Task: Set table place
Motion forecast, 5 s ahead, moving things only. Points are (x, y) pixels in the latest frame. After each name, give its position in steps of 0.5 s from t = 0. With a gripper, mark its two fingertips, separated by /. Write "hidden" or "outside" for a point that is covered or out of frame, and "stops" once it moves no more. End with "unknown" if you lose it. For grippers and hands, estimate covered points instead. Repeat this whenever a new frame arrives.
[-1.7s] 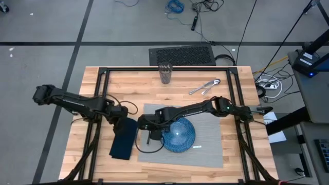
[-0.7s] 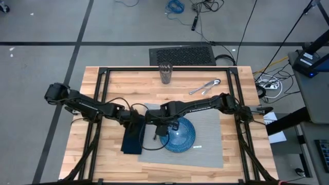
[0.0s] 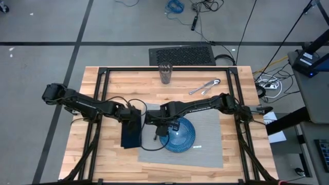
silver fork: (158, 126) (158, 127) (154, 128) (149, 128) (141, 122) (138, 124) (135, 124) (136, 126) stops
robot's left gripper: (133, 122)/(134, 125) (131, 114)/(133, 118) (125, 96)/(127, 99) (120, 92)/(123, 95) (120, 92)/(123, 95) (122, 93)/(124, 96) (122, 93)/(125, 96) (123, 93)/(125, 96) (124, 95)/(126, 98) (125, 100)/(128, 103) (130, 113)/(132, 116)
robot's right gripper: (159, 124)/(159, 124) (159, 126)/(159, 126) (156, 127)/(156, 127) (149, 129)/(149, 129) (140, 123)/(140, 123) (136, 124)/(136, 124) (134, 124)/(133, 123) (136, 125)/(135, 124) (137, 122)/(135, 121) (145, 127)/(142, 125) (160, 133)/(156, 131)

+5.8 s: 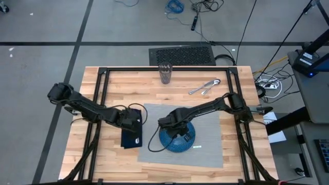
robot's left gripper: (135, 125)/(137, 128) (137, 125)/(140, 127) (141, 126)/(142, 127) (142, 125)/(142, 125) (142, 125)/(142, 125) (142, 126)/(142, 126) (142, 126)/(142, 127) (141, 127)/(142, 127) (142, 127)/(143, 127) (142, 126)/(143, 128) (141, 130)/(143, 131)
robot's right gripper: (181, 132)/(180, 130) (179, 125)/(178, 123) (182, 125)/(180, 123) (182, 125)/(180, 123) (182, 125)/(180, 123) (179, 125)/(178, 124) stops

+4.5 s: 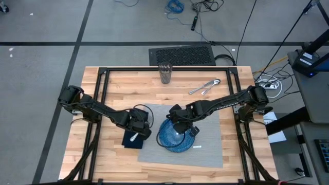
robot's left gripper: (142, 126)/(143, 128) (141, 130)/(143, 131) (142, 129)/(144, 131) (142, 129)/(142, 130) (143, 128)/(143, 128) (139, 127)/(139, 127) (137, 129)/(137, 129) (137, 128)/(137, 128) (134, 129)/(134, 129) (136, 128)/(136, 128) (138, 128)/(138, 128)

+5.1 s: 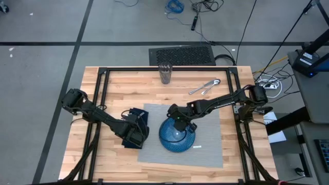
robot's left gripper: (137, 127)/(137, 127) (135, 128)/(137, 128) (132, 126)/(136, 126) (141, 118)/(145, 120) (145, 111)/(148, 114) (147, 103)/(149, 106) (155, 105)/(156, 109) (155, 111)/(155, 115) stops
robot's right gripper: (177, 123)/(175, 122) (177, 123)/(175, 122) (177, 123)/(175, 122) (177, 124)/(175, 122) (183, 123)/(181, 121) (191, 117)/(190, 115) (201, 117)/(201, 115) stops

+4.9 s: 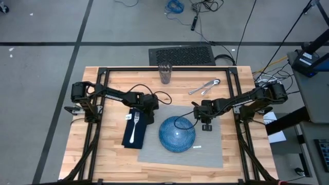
robot's left gripper: (153, 110)/(153, 114) (151, 110)/(152, 114) (150, 110)/(150, 114) (152, 107)/(153, 111) (155, 107)/(156, 110) (157, 90)/(158, 94) (135, 89)/(136, 93) (126, 96)/(127, 100) (123, 99)/(124, 103) stops
robot's right gripper: (202, 119)/(202, 117) (201, 117)/(201, 115) (201, 114)/(201, 112) (199, 113)/(199, 110) (197, 109)/(197, 107) (191, 99)/(191, 97) (212, 84)/(212, 82) (215, 89)/(214, 87) (213, 87)/(213, 85) stops

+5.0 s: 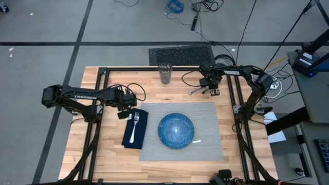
silver spoon: (211, 87) (212, 88) (212, 90) (211, 90) (211, 91) (210, 90) (209, 89) (209, 88) (210, 89) (210, 92) (206, 98)
robot's right gripper: (212, 87)/(212, 85) (212, 88)/(212, 88) (212, 91)/(212, 91) (213, 90)/(212, 89) (213, 92)/(213, 88) (213, 94)/(213, 89) (215, 91)/(215, 87) (213, 90)/(213, 86) (214, 92)/(214, 89) (215, 93)/(215, 93) (209, 96)/(209, 96)

